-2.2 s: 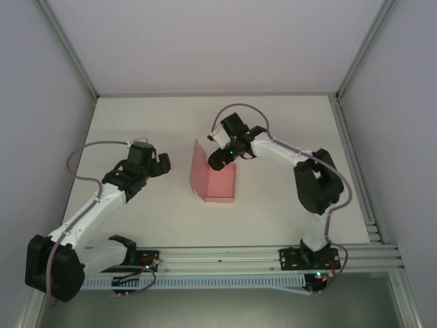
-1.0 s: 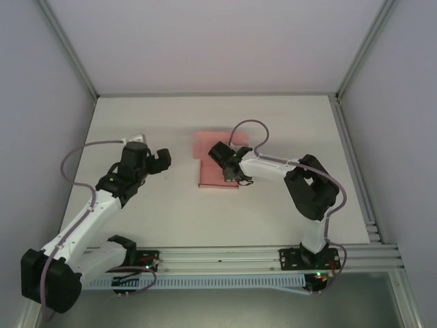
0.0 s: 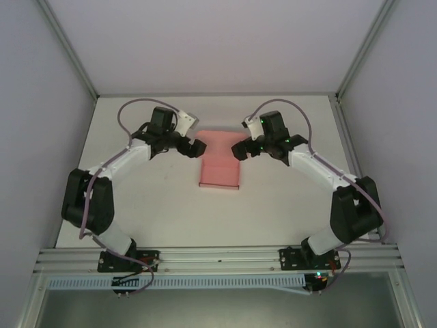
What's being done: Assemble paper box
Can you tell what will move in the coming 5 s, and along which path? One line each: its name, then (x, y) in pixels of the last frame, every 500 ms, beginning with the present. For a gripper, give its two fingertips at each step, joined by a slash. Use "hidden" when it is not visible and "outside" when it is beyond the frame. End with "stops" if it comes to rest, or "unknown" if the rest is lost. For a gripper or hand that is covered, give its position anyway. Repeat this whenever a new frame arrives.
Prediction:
pink paper box: (220, 161) (220, 161) (220, 161) (220, 155) (219, 146) (219, 145) (219, 151) (218, 161) (218, 165) stops
robot's left gripper: (187, 133)/(205, 144) (197, 141)/(202, 146) (201, 142)/(201, 142) (202, 138)/(202, 138) (200, 130)/(200, 130) (204, 129)/(204, 129) (203, 141)/(203, 141) (196, 151)/(212, 150) (183, 156)/(205, 156) (170, 133)/(194, 130) (180, 142)/(201, 137)
robot's right gripper: (235, 147)/(254, 136) (235, 149)/(245, 141) (242, 148)/(245, 145) (242, 143)/(242, 143) (238, 131)/(238, 131) (239, 134)/(239, 134) (236, 144)/(236, 144) (236, 153)/(238, 153) (235, 160)/(243, 160) (229, 159)/(253, 156) (233, 134)/(255, 136)

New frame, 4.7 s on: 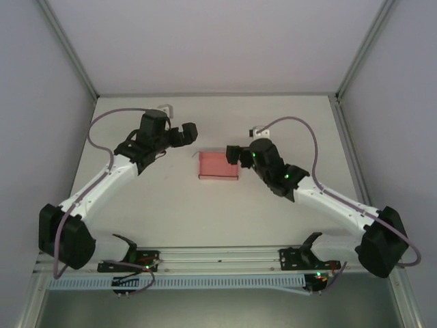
pink paper box: (218, 165) (219, 167) (220, 169) (217, 169) (217, 172) (214, 174) (211, 174) (212, 171) (219, 161) (223, 160) (227, 161)
robot's left gripper: (169, 131)/(192, 126) (184, 148)/(205, 144) (194, 164)/(208, 162) (199, 158)/(212, 157) (202, 161)/(208, 161) (200, 163)/(201, 162) (197, 164)/(197, 163) (194, 161)/(199, 158) (198, 139)/(215, 157) (207, 152)/(221, 176) (212, 156)/(219, 169)
robot's right gripper: (232, 145)/(257, 144) (231, 146)/(252, 148) (229, 163)/(247, 165) (230, 159)/(252, 160) (244, 161)/(264, 168) (231, 164)/(248, 173) (218, 163)/(229, 171) (219, 161)/(223, 166) (224, 150)/(228, 157) (233, 148)/(237, 157) (232, 149)/(235, 159)

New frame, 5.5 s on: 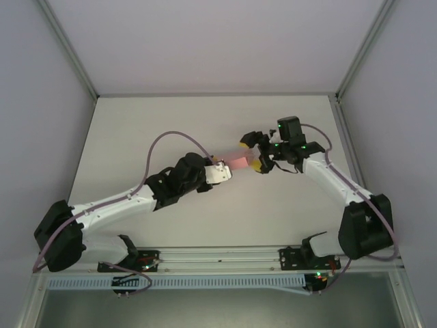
pink paper box: (231, 163) (220, 172) (217, 175) (218, 175) (218, 174) (218, 174) (218, 174) (218, 174) (216, 175) (214, 178) (214, 178)
robot's left gripper: (216, 161)/(220, 170) (203, 173)/(205, 183) (206, 172)/(208, 180) (207, 171)/(208, 180) (207, 170)/(209, 179) (209, 170)/(210, 179) (209, 169)/(210, 178) (209, 169)/(211, 178) (210, 163)/(214, 179) (199, 149)/(213, 170) (184, 162)/(195, 167)
robot's right gripper: (240, 143)/(249, 161) (259, 142)/(278, 140) (235, 166)/(245, 154) (236, 160)/(239, 156) (236, 161)/(236, 161) (236, 160)/(236, 160) (236, 160)/(236, 160) (236, 162)/(236, 161) (235, 164)/(235, 164) (232, 166)/(233, 166) (232, 167)/(233, 167)

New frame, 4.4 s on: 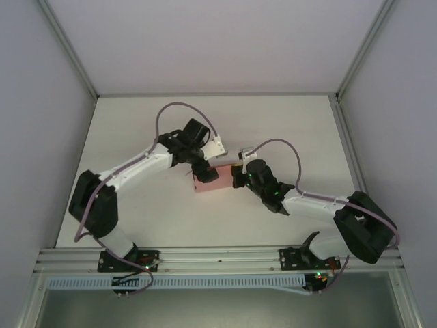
robot's left gripper: (206, 150)/(216, 172) (183, 160)/(196, 167) (189, 167)/(195, 170) (194, 171)/(194, 171) (192, 169)/(192, 169) (192, 171)/(192, 171) (190, 170)/(190, 170) (192, 175)/(192, 175) (193, 181)/(193, 181) stops
robot's right gripper: (233, 165)/(233, 165) (232, 166)/(232, 166) (233, 167)/(233, 167) (233, 169)/(233, 169) (232, 172)/(232, 172) (232, 172)/(232, 172) (231, 172)/(231, 172) (231, 172)/(231, 172) (231, 174)/(232, 174) (223, 183)/(246, 175) (227, 166)/(248, 164)

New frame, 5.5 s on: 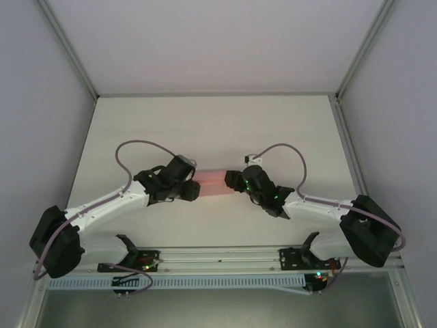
pink paper box: (212, 183) (212, 183) (212, 183) (213, 183) (214, 183) (214, 183) (215, 178) (216, 172) (218, 167) (221, 163) (224, 158)
robot's left gripper: (187, 186)/(196, 188) (174, 176)/(196, 173) (188, 180)/(194, 179) (194, 177)/(194, 177) (179, 158)/(199, 154) (152, 141)/(176, 137) (143, 139)/(168, 135) (142, 139)/(167, 134) stops
robot's right gripper: (229, 172)/(241, 173) (228, 172)/(238, 173) (229, 173)/(236, 174) (231, 172)/(234, 172) (228, 165)/(241, 164) (210, 181)/(218, 157) (218, 187)/(216, 165) (216, 183)/(216, 174) (221, 160)/(222, 150) (227, 151)/(227, 142) (226, 168)/(226, 146)

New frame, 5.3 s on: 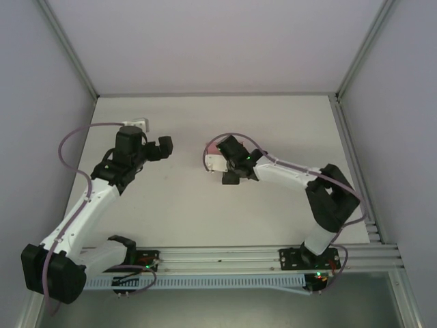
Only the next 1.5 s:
robot's left gripper: (140, 142)/(165, 138) (132, 145)/(158, 142) (113, 161)/(138, 155) (118, 157)/(142, 154)
robot's right gripper: (225, 174)/(227, 150) (257, 137)/(283, 123) (291, 158)/(315, 159) (293, 149)/(317, 152)

